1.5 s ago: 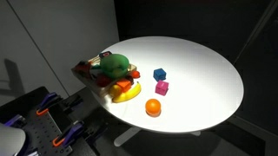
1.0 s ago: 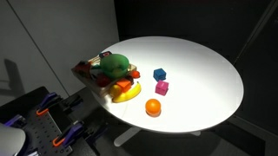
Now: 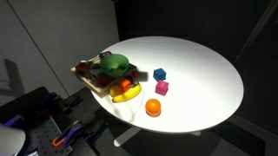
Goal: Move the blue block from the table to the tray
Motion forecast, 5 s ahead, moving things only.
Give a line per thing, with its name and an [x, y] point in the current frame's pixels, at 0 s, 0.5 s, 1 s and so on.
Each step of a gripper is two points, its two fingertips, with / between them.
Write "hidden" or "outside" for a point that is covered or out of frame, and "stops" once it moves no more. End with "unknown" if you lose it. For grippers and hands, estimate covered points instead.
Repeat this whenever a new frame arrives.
gripper: [115, 2]/outside [135, 16]/[121, 11] [149, 25]/[135, 20] [156, 33]/[143, 27] [159, 42]/[147, 35] [159, 43]/[147, 36] [157, 47]/[146, 40] [158, 57]/[147, 49] [157, 69]/[147, 61] [157, 75]/[147, 67] [159, 74]/[150, 67]

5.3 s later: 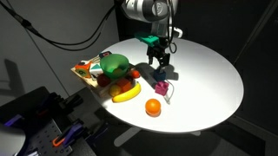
blue block: [159, 75] [159, 75] [159, 75] [159, 75] [159, 75] [162, 74] [164, 66] [162, 62] [157, 58] [147, 57] [143, 58]
gripper: [160, 72]/[151, 65] [162, 72]/[153, 65] [164, 73]/[155, 66] [165, 75]/[156, 68] [164, 77]/[157, 72] [166, 76]/[160, 72] [169, 68]/[163, 65] [167, 64]/[160, 60] [162, 60]/[155, 57] [152, 59]/[144, 56] [149, 59]/[140, 57]

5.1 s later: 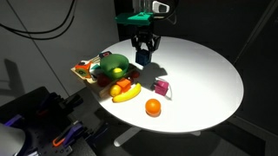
blue block: [143, 58] [143, 58] [139, 56] [132, 52] [124, 49] [115, 48] [106, 47] [101, 48] [96, 52] [96, 55] [95, 59]
gripper: [149, 59]/[140, 57] [149, 59]/[140, 57] [145, 57]/[136, 55] [137, 52]/[128, 51] [130, 49]/[121, 49] [119, 47]/[110, 48] [112, 45]/[104, 47] [107, 46]/[98, 48] [102, 50]/[93, 52] [99, 55]/[90, 55] [102, 57]/[90, 57]

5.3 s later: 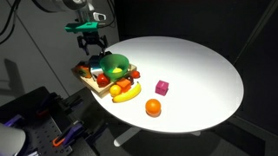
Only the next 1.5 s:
gripper: [103, 55]/[89, 55] [103, 46]/[88, 47] [103, 42]/[89, 41] [97, 35]/[84, 32]

